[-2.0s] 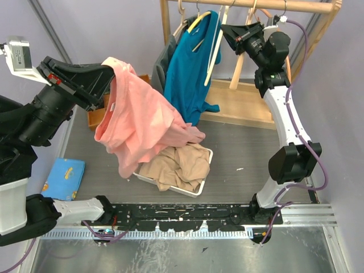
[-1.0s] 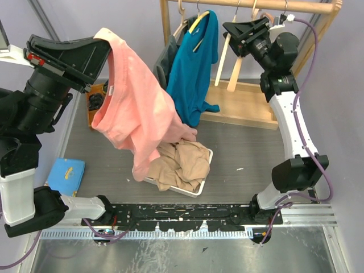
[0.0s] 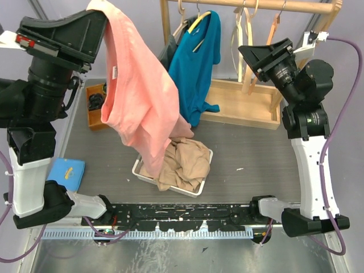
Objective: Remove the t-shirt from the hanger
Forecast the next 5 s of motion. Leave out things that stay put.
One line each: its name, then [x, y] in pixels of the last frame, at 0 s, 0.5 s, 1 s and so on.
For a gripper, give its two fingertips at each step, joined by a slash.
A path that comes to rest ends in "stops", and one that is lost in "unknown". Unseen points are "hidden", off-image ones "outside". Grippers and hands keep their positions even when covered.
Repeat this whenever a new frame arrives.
pink t-shirt: [142, 91] [138, 102] [168, 119] [167, 135] [168, 144] [170, 148] [170, 151] [170, 153] stops
thin cream hanger: [238, 44] [237, 46] [228, 49] [228, 45] [227, 45] [227, 45] [230, 46] [233, 47] [235, 48] stops
light wooden hanger: [249, 52] [248, 49] [241, 51] [239, 48] [238, 49] [238, 48] [241, 49] [243, 49] stops
orange hanger: [264, 53] [268, 52] [271, 52] [272, 52] [270, 52] [268, 51] [267, 49] [266, 48] stops
robot's left gripper: [106, 4]/[106, 4] [121, 18]/[121, 18] [166, 53]/[166, 53] [171, 101]/[171, 101] [172, 136]/[172, 136] [164, 169]/[164, 169] [168, 177]/[168, 177] [160, 171]/[169, 173] [146, 158]/[164, 161] [135, 126]/[153, 130] [133, 116]/[153, 122]
robot's right gripper: [241, 47]/[245, 54] [242, 58]/[246, 65] [242, 62]/[246, 69] [242, 64]/[246, 70] [241, 64]/[246, 71] [241, 61]/[245, 74] [242, 57]/[247, 68] [243, 50]/[248, 61] [236, 31]/[240, 43] [209, 25]/[213, 35] [192, 21]/[196, 30]

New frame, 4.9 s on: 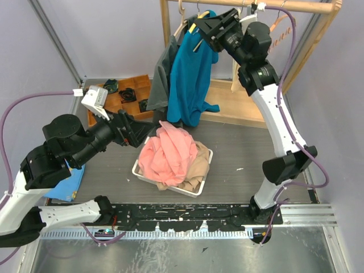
teal t-shirt: [193, 72] [193, 72] [193, 72] [193, 72] [192, 71] [193, 70] [195, 69] [201, 73] [207, 81] [208, 92] [209, 94]
yellow hanger: [200, 27] [200, 27] [200, 27] [199, 27] [198, 26] [197, 24] [197, 22] [207, 27] [215, 35] [219, 46] [222, 47]
thin cream hanger: [235, 49] [233, 49] [233, 49] [230, 48] [227, 47] [226, 45] [227, 44] [228, 46] [230, 46] [233, 47] [235, 48]
light wooden hanger: [243, 51] [245, 51] [245, 51] [244, 51] [242, 50] [238, 49] [235, 48] [236, 48] [238, 48] [243, 50] [246, 50]
robot's left gripper: [134, 117]/[154, 123] [128, 113]/[148, 119] [127, 111]/[148, 117] [124, 109]/[145, 115] [123, 109]/[144, 115] [123, 109]/[145, 115] [124, 109]/[145, 115] [129, 107]/[151, 113] [136, 103]/[157, 109] [147, 87]/[170, 93] [168, 89]/[190, 97]
robot's right gripper: [194, 21]/[199, 31] [192, 20]/[197, 29] [190, 21]/[195, 30] [189, 21]/[192, 28] [189, 23]/[190, 26] [189, 24]/[190, 26] [189, 18]/[189, 20] [196, 22]/[197, 24] [209, 34]/[209, 36] [212, 50]/[212, 51] [216, 52]/[216, 53]

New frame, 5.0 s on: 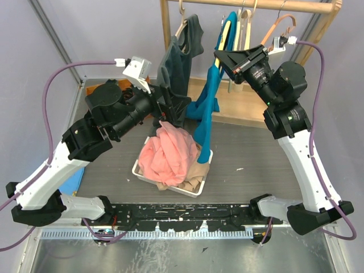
teal t-shirt: [209, 94] [210, 92] [211, 90] [211, 88] [210, 87] [204, 95] [198, 100] [195, 98] [212, 95] [210, 106] [211, 116]
yellow hanger: [222, 47] [223, 46] [224, 43] [224, 40] [225, 39] [225, 39] [219, 46] [219, 47] [222, 48] [224, 59] [227, 72]
robot's left gripper: [168, 89]/[190, 98] [182, 97]/[202, 106] [183, 121]/[201, 132] [187, 120]/[207, 130] [196, 121]/[198, 122] [188, 123]/[188, 123] [176, 132]/[176, 132] [172, 120]/[172, 120] [160, 106]/[174, 115] [165, 73]/[183, 79] [191, 62]/[213, 71]
robot's right gripper: [216, 52]/[216, 54] [218, 50]/[218, 52] [218, 43]/[218, 44] [218, 42]/[218, 44] [219, 41]/[219, 43] [219, 40]/[219, 41] [216, 40]/[216, 41] [216, 40]/[216, 42] [217, 48]/[217, 50] [219, 61]/[219, 63] [224, 79]/[224, 80]

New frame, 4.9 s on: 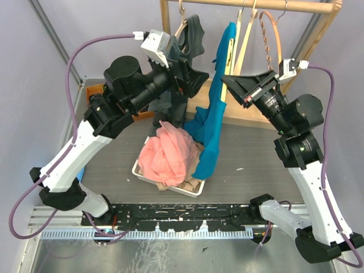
yellow hanger: [227, 71] [229, 78] [228, 79] [226, 81] [225, 80] [225, 80] [225, 80] [225, 81] [225, 83] [220, 86] [217, 86]
robot's left gripper: [185, 65]/[207, 73] [205, 61]/[226, 70] [206, 62]/[226, 69] [201, 63]/[219, 68] [203, 63]/[221, 67] [204, 69]/[222, 72] [209, 64]/[227, 66] [219, 65]/[220, 65] [222, 63]/[222, 63] [210, 75]/[210, 75] [201, 78]/[209, 82]
robot's right gripper: [223, 76]/[223, 77] [223, 84]/[223, 85] [224, 84]/[223, 85] [222, 86]/[222, 87] [221, 86]/[221, 87] [221, 87]/[221, 87] [221, 87]/[221, 87] [221, 86]/[221, 87] [222, 87]/[222, 88] [219, 77]/[218, 78] [217, 73]/[217, 74]

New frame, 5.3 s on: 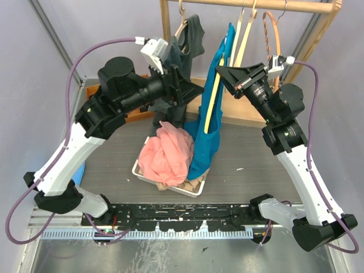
teal t-shirt: [209, 112] [211, 104] [210, 100] [209, 95] [209, 94] [207, 95] [199, 98] [196, 101] [197, 101] [198, 102] [191, 94]
yellow hanger: [216, 84] [216, 71] [216, 62] [215, 55] [215, 54] [215, 54] [212, 57] [209, 57] [213, 68] [217, 88] [215, 93]
thin cream hanger: [234, 49] [235, 48] [235, 48] [234, 48] [234, 48] [234, 48] [234, 48] [232, 47] [231, 47] [240, 48] [242, 47]
light wooden hanger: [242, 49] [243, 49] [242, 49] [241, 49] [241, 49] [241, 49] [242, 49] [240, 48] [238, 48] [246, 49] [251, 49]
robot's left gripper: [191, 82]/[203, 88] [173, 103]/[184, 110] [181, 122]/[193, 128] [181, 120]/[194, 126] [188, 118]/[194, 121] [188, 119]/[188, 119] [167, 130]/[167, 130] [165, 133]/[165, 133] [169, 117]/[169, 117] [176, 95]/[176, 95] [167, 71]/[167, 71]
robot's right gripper: [218, 67]/[218, 68] [221, 46]/[221, 48] [222, 39]/[222, 41] [224, 29]/[224, 31] [224, 29]/[224, 31] [225, 29]/[224, 30] [224, 28]/[224, 29] [219, 28]/[219, 30] [221, 39]/[220, 40] [218, 60]/[218, 61] [215, 68]/[214, 69]

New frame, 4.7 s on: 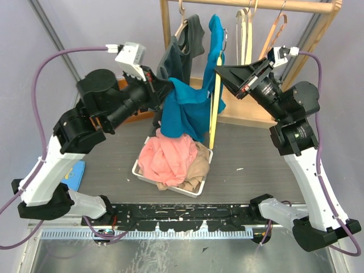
teal t-shirt: [193, 98] [189, 91] [187, 90] [189, 98] [192, 109] [192, 112] stops
yellow hanger: [216, 93] [214, 93] [214, 94] [214, 105] [215, 118] [216, 122] stops
robot's left gripper: [173, 83]/[173, 83] [164, 55]/[164, 55] [166, 61]/[166, 61] [186, 71]/[186, 71] [193, 98]/[195, 99] [192, 99]/[202, 105] [200, 96]/[212, 103] [191, 95]/[204, 104] [194, 94]/[208, 104] [194, 90]/[208, 99] [187, 88]/[200, 97]
robot's right gripper: [216, 67]/[216, 68] [215, 67]/[214, 68] [213, 69]/[212, 70] [209, 83]/[209, 83] [210, 96]/[209, 97] [209, 99]/[208, 100] stops

